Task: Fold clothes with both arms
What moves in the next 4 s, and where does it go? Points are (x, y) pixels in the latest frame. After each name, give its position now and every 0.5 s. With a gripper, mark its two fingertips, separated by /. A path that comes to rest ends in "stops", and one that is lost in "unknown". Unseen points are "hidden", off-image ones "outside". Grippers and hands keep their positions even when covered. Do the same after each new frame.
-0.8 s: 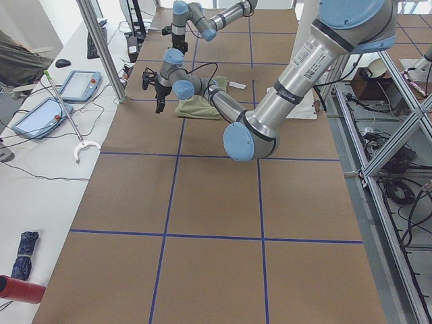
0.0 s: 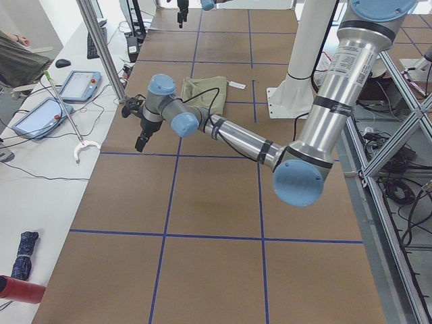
robot's left gripper: (137, 171)/(150, 157) (158, 208)/(172, 190) (174, 224)/(185, 204) (169, 246)/(181, 224) (168, 251)/(180, 228) (168, 249)/(180, 227) (173, 252)/(181, 229) stops
robot's right gripper: (190, 20)/(192, 14) (206, 8)/(205, 3) (212, 6)/(212, 1) (216, 6)/(216, 1) (219, 5)/outside (221, 5)/(222, 1) (221, 5)/(222, 1) (219, 5)/(220, 0) (218, 5)/(218, 0)

